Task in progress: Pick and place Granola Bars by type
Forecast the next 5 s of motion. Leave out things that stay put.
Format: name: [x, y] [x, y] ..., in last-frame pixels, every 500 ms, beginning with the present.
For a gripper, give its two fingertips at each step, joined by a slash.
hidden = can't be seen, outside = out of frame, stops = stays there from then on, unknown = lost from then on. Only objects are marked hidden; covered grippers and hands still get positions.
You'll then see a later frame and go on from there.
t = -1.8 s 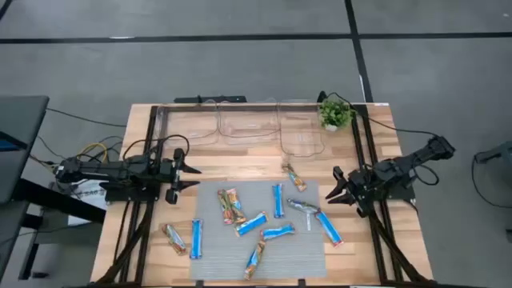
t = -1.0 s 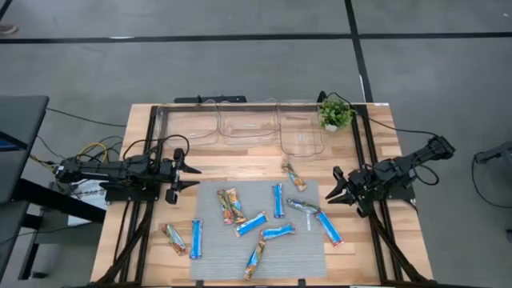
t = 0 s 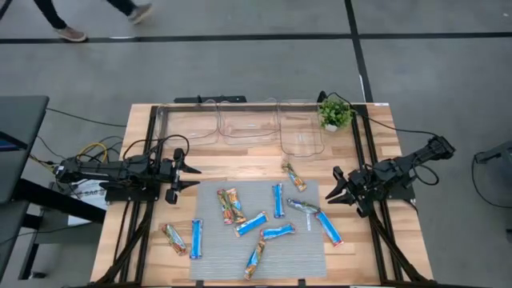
robot's left gripper: [202, 173]/[200, 182] [201, 176]/[199, 184] [201, 181]/[199, 180] [197, 183]/[198, 184] [193, 190]/[197, 195] [180, 212]/[178, 221] [162, 224]/[154, 231] [164, 228]/[156, 234] [173, 232]/[163, 241] [178, 233]/[168, 243] [179, 235]/[170, 244]

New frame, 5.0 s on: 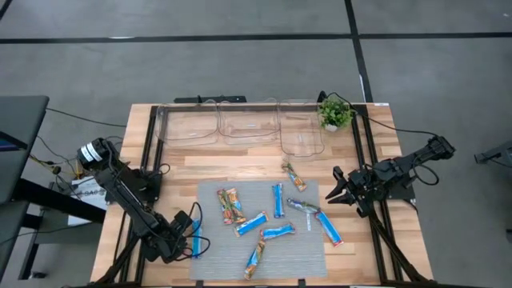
green and red granola bar: hidden hidden hidden hidden hidden hidden hidden hidden [182, 253] [199, 236] [226, 194]
robot's left gripper: [179, 235]/[170, 244] [179, 236]/[173, 243] [180, 244]/[175, 249] [178, 245]/[174, 250] [182, 242]/[174, 250] [182, 243]/[173, 252] [184, 243]/[178, 250] [181, 249]/[178, 253] [181, 252]/[179, 256] [205, 236]/[203, 241] [232, 193]/[231, 197]

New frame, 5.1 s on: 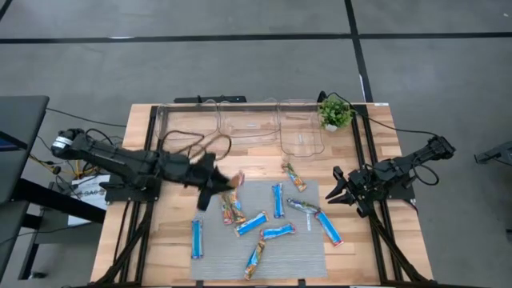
green and red granola bar: [231, 185] [229, 121] [221, 102] [239, 110] [244, 122] [244, 126] [245, 131] stops
robot's left gripper: [236, 181]/[235, 185] [229, 118]/[232, 120] [222, 103]/[225, 104] [241, 113]/[243, 116] [245, 121]/[247, 124] [243, 124]/[244, 128] [241, 124]/[244, 130] [246, 115]/[250, 120] [257, 103]/[261, 108] [264, 143]/[264, 150] [236, 202]/[231, 209]

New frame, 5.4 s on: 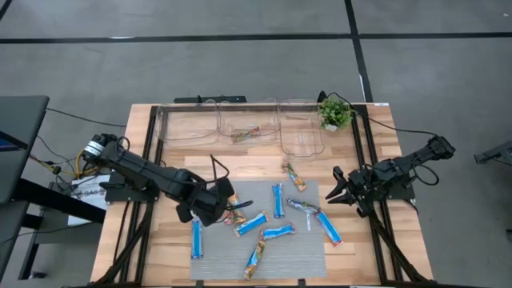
green and red granola bar: [226, 206] [226, 206] [226, 206] [228, 207] [231, 207] [238, 201] [245, 195] [251, 181] [251, 145] [238, 104] [236, 113]
robot's left gripper: [219, 201]/[212, 205] [223, 203]/[215, 206] [225, 201]/[219, 203] [230, 205]/[224, 208] [229, 206]/[226, 207] [230, 205]/[227, 207] [246, 198]/[245, 202] [254, 179]/[253, 183] [255, 145]/[256, 148] [236, 98]/[238, 100] [232, 102]/[235, 104]

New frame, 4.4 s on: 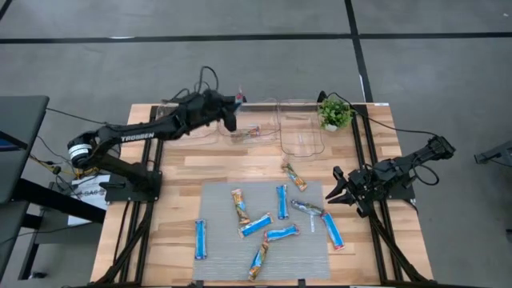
green and red granola bar: [238, 102] [237, 111] [235, 120] [237, 125] [241, 127] hidden hidden hidden [241, 127] stops
robot's left gripper: [238, 101]/[240, 103] [233, 99]/[235, 101] [233, 120]/[235, 122] [234, 125]/[237, 127] [238, 124]/[242, 128] [260, 117]/[261, 121] [266, 134]/[264, 139] [262, 190]/[257, 196] [237, 211]/[232, 217] [231, 200]/[226, 206] [239, 202]/[234, 207]

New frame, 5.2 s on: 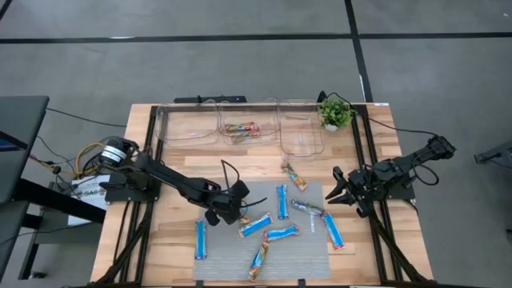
robot's left gripper: [241, 204]/[236, 208] [245, 204]/[241, 209] [243, 208]/[241, 209] [246, 202]/[245, 204] [245, 203]/[244, 204] [246, 205]/[240, 213] [247, 202]/[240, 211] [245, 201]/[239, 209] stops

